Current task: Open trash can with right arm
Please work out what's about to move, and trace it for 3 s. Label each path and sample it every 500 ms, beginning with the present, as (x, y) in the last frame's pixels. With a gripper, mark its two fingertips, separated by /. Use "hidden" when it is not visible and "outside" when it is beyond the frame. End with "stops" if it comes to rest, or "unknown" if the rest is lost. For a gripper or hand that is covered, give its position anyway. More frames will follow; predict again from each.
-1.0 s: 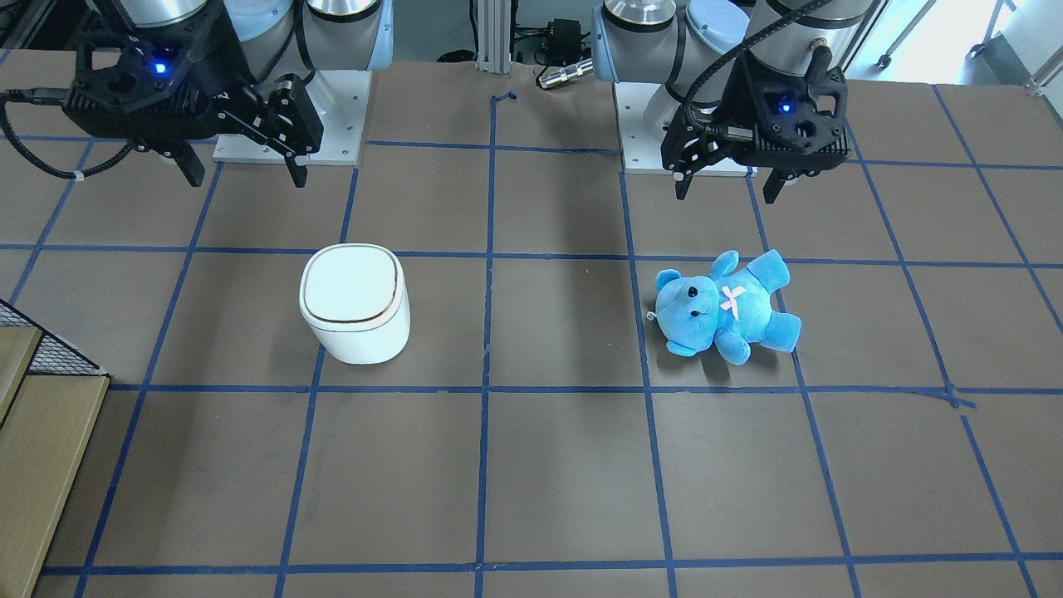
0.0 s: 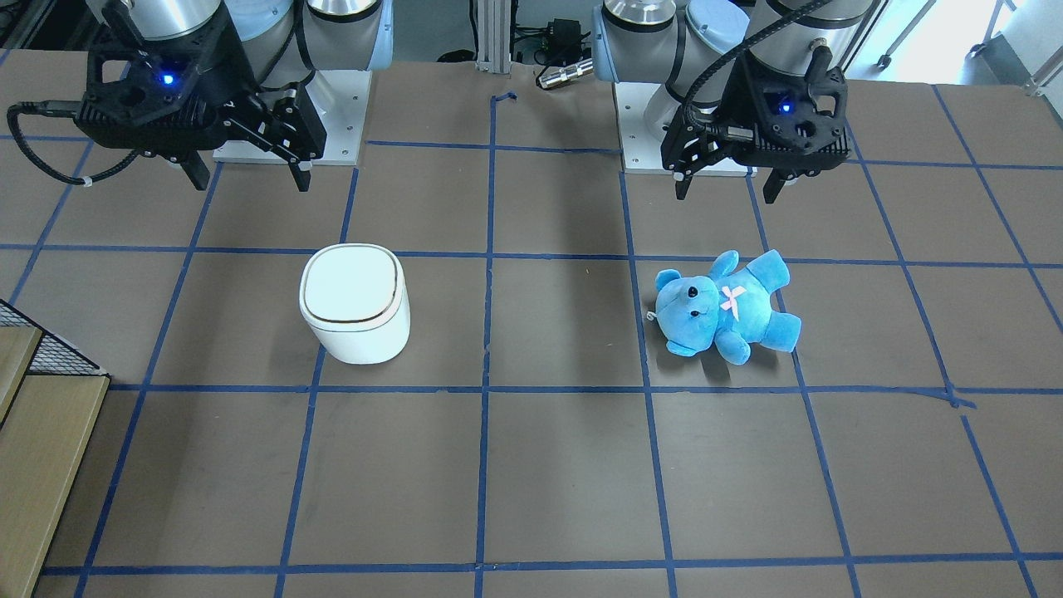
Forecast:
white trash can lid: (350, 282) (350, 282) (350, 282) (350, 283) (350, 284) (358, 273) (365, 262)
robot's right gripper: (301, 186)/(209, 182) (310, 211)/(246, 209) (313, 262)/(307, 261) (323, 280)/(323, 280) (320, 280)/(320, 280) (313, 251)/(262, 248) (305, 204)/(216, 199)

